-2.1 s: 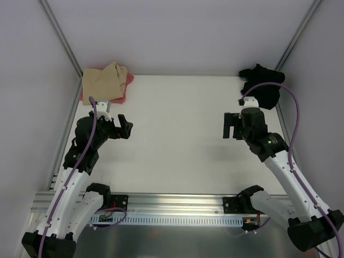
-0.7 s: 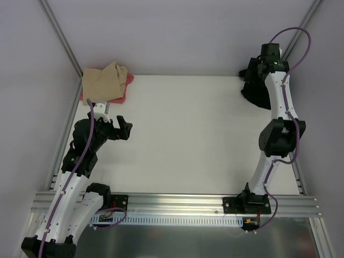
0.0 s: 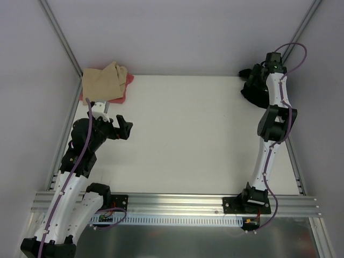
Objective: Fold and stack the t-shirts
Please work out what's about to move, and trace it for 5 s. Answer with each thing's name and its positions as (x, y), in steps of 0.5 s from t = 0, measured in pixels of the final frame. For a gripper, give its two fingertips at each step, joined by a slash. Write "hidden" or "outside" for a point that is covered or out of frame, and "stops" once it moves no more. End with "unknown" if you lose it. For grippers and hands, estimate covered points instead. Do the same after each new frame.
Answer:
black t-shirt: (263, 86) (262, 86) (253, 84) (226, 89) (198, 111) (190, 111) (189, 110) (183, 102) (182, 98) (229, 114) (224, 127)
robot's right gripper: (250, 87)/(265, 93) (256, 89)/(258, 90) (252, 91)/(252, 91) (233, 55)/(233, 55) (204, 66)/(204, 66) (195, 66)/(195, 66) (203, 56)/(203, 56) (170, 65)/(170, 65) (212, 28)/(212, 28) (264, 63)/(264, 63) (233, 77)/(233, 77)

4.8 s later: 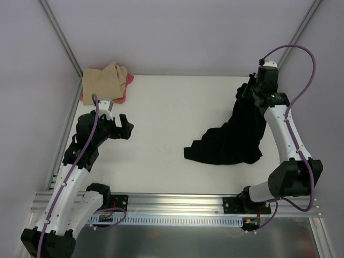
black t-shirt: (236, 133) (210, 119) (173, 110) (200, 110) (214, 103) (207, 76) (198, 120) (194, 143) stops
robot's left gripper: (114, 121)/(133, 125) (114, 121)/(133, 124) (115, 122)/(133, 125) (115, 122)/(133, 125) (115, 122)/(133, 125) (115, 121)/(134, 124) (115, 121)/(134, 124) (128, 117)/(144, 120) (175, 92)/(190, 97) (185, 112)/(199, 118) (191, 122)/(191, 122)
robot's right gripper: (247, 91)/(247, 91) (189, 73)/(189, 73) (181, 63)/(181, 63) (222, 47)/(222, 47) (216, 36)/(216, 36) (227, 20)/(227, 20) (219, 103)/(220, 102) (218, 112)/(228, 116) (214, 133)/(225, 139) (212, 144)/(224, 149) (213, 147)/(224, 152)

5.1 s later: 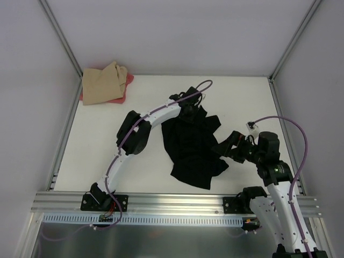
black t-shirt: (193, 144) (178, 136) (167, 136) (164, 138) (164, 138) (165, 137) (167, 137) (173, 135) (179, 121) (180, 135) (187, 128)
robot's left gripper: (190, 122)/(190, 122) (163, 93)/(164, 94) (125, 139)/(145, 142) (124, 143)/(143, 143) (126, 142)/(145, 142) (126, 143)/(145, 144) (136, 140)/(141, 140) (132, 123)/(133, 123) (103, 109)/(104, 109) (89, 124)/(90, 124) (126, 119)/(127, 119)
robot's right gripper: (212, 148)/(224, 152) (210, 150)/(221, 156) (208, 149)/(219, 155) (193, 146)/(201, 151) (180, 145)/(187, 149) (188, 140)/(188, 140) (193, 142)/(193, 142) (202, 138)/(202, 138) (262, 91)/(262, 91) (279, 110)/(279, 110) (258, 106)/(258, 106)

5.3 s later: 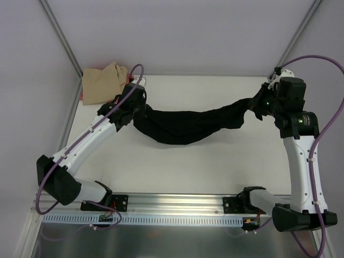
black t-shirt: (191, 123) (189, 129) (189, 129) (189, 129) (189, 129) (189, 129) (189, 130) (192, 129) (198, 136) (198, 144) (189, 142)
robot's left gripper: (142, 111)/(143, 111) (135, 135)/(149, 136) (138, 131)/(145, 131) (129, 138)/(141, 139) (130, 142)/(142, 142) (134, 144)/(141, 144) (137, 137)/(137, 137) (116, 116)/(116, 115) (84, 123)/(85, 123) (84, 117)/(85, 117) (130, 85)/(131, 85)
robot's right gripper: (250, 102)/(250, 102) (247, 108)/(247, 108) (247, 108)/(247, 108) (246, 108)/(246, 108) (246, 108)/(246, 108) (245, 108)/(245, 108) (244, 109)/(244, 109) (262, 95)/(262, 95) (311, 102)/(311, 102) (299, 92)/(299, 92) (257, 62)/(257, 62)

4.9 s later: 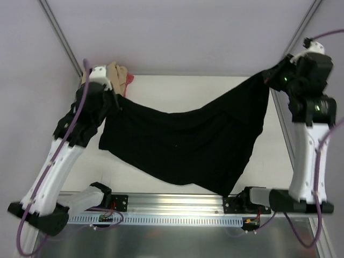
black t-shirt: (191, 141) (184, 146) (177, 151) (170, 157) stops
robot's left gripper: (117, 97)/(118, 97) (118, 55)/(118, 55) (96, 122)/(116, 123) (102, 140)/(120, 141) (129, 140)/(142, 142) (135, 137)/(148, 139) stops
robot's right gripper: (265, 72)/(265, 72) (285, 37)/(285, 37) (260, 108)/(279, 113) (246, 107)/(261, 113) (219, 92)/(226, 103) (216, 99)/(222, 111) (215, 102)/(220, 112) (215, 110)/(215, 110) (237, 103)/(237, 103) (231, 102)/(235, 109) (221, 105)/(225, 112)

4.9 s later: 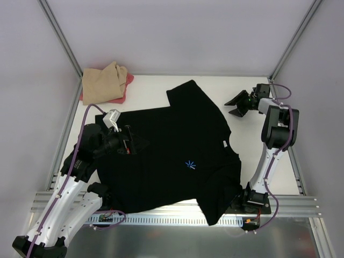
black t-shirt: (169, 157) (169, 157) (173, 155) (190, 145) stops
robot's left gripper: (136, 140)/(149, 141) (136, 140)/(149, 141) (132, 141)/(146, 143) (133, 145)/(146, 147) (136, 126)/(152, 125) (132, 90)/(148, 90) (127, 98)/(140, 95) (129, 101)/(143, 97) (134, 98)/(140, 96) (133, 102)/(140, 100) (141, 116)/(151, 115)
robot's right gripper: (225, 105)/(229, 112) (213, 109)/(215, 111) (221, 111)/(221, 111) (245, 101)/(245, 101) (237, 98)/(243, 110) (240, 105)/(251, 115) (238, 113)/(250, 122) (238, 113)/(250, 122) (237, 113)/(249, 122) (237, 112)/(249, 122) (222, 135)/(237, 144)

